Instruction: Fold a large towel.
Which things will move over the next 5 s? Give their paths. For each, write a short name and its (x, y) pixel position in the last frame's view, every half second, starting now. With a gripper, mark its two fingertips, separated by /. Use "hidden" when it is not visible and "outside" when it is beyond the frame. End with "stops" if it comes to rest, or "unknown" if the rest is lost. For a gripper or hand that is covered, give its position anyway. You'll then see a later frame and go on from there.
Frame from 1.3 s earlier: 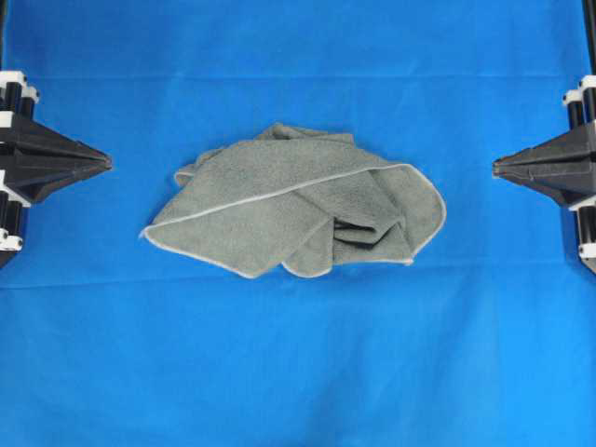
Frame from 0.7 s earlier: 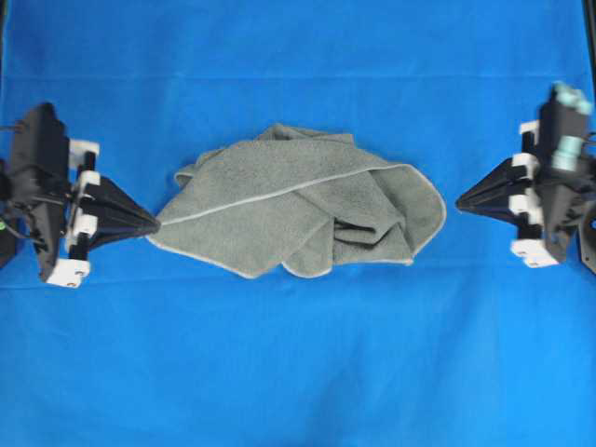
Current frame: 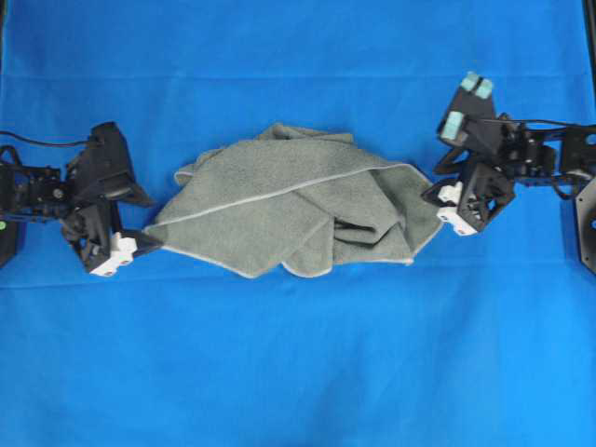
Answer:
grey towel: (294, 202) (297, 172) (300, 143) (307, 101) (294, 82) (297, 174) (307, 181) (310, 137) (308, 149) (307, 176) (307, 183)
robot's left gripper: (150, 200)/(163, 250) (154, 221)/(157, 229) (146, 174)/(147, 181) outside outside outside (24, 32)/(26, 40) outside (117, 30)/(122, 36) (140, 187)/(141, 194) (137, 227)/(138, 235)
robot's right gripper: (419, 206)/(439, 164) (427, 196)/(434, 182) (446, 158)/(452, 141) (514, 14)/outside outside outside (561, 63)/(566, 32) outside (503, 27)/(520, 12) (470, 211)/(478, 195) (453, 260)/(460, 243)

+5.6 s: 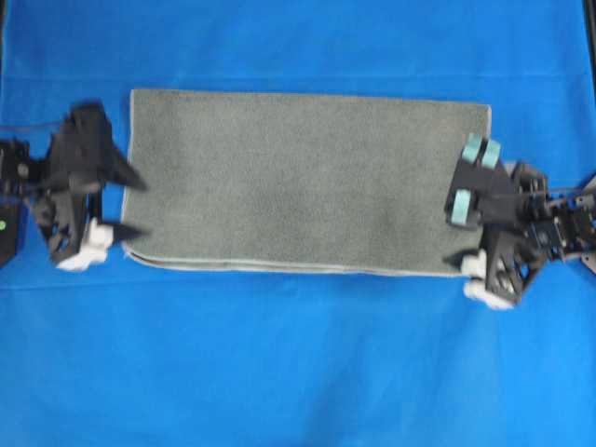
grey towel: (307, 183) (307, 183) (307, 183) (307, 181) (313, 163) (321, 140) (389, 153) (457, 167) (453, 176) (403, 183) (352, 190)
robot's left gripper: (150, 186)/(153, 239) (168, 79)/(182, 128) (170, 77)/(180, 108) (164, 112)/(166, 120) (162, 140)/(161, 150) (222, 273)/(220, 283) (355, 357)/(353, 369) (509, 387)/(509, 399) (403, 364)/(405, 373) (308, 365)/(311, 372) (276, 370)/(289, 422)
robot's right gripper: (442, 270)/(458, 214) (440, 131)/(472, 86) (451, 126)/(476, 94) (455, 119)/(466, 104) (469, 113)/(479, 94) outside outside outside outside (296, 12)/outside (295, 19)/outside

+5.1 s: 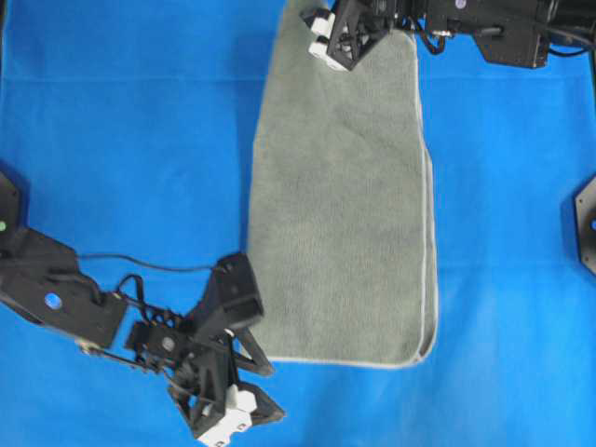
grey towel: (343, 191) (341, 194) (339, 196) (339, 196) (339, 194) (338, 186) (337, 185) (338, 214) (338, 240) (335, 248) (335, 253)
robot's left gripper: (275, 370)/(287, 421) (272, 300)/(277, 354) (245, 115)/(254, 173) (240, 31)/(268, 69) (238, 39)/(267, 69) (263, 42)/(270, 50) (265, 26)/(270, 32) (272, 63)/(276, 70) (261, 224)/(261, 234) (246, 263)/(246, 272) (246, 280)/(243, 302)
robot's right gripper: (298, 21)/outside (362, 65)/(386, 5) (448, 108)/(470, 46) (416, 67)/(447, 23) (383, 62)/(412, 25) (396, 44)/(407, 29) (404, 11)/outside (416, 33)/(428, 17) (433, 196)/(438, 176) (407, 246)/(410, 226) (402, 309)/(403, 258)

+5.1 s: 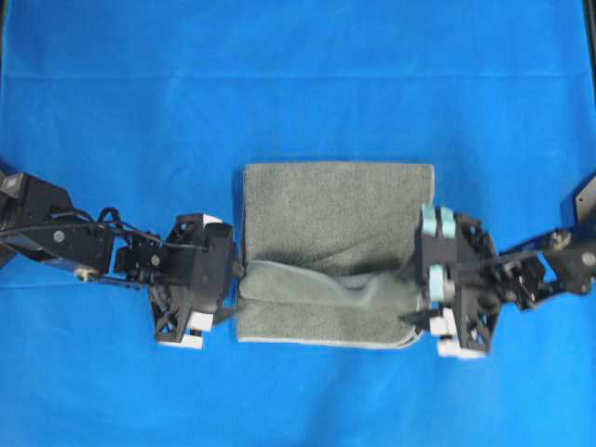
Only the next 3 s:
robot's left gripper: (249, 277)/(243, 317) (241, 317)/(223, 373) (180, 273)/(153, 339) (96, 187)/(81, 251) (90, 175)/(82, 233) stops
robot's right gripper: (402, 328)/(400, 270) (412, 389)/(401, 328) (484, 303)/(474, 231) (535, 232)/(532, 167) (514, 201)/(523, 143) stops

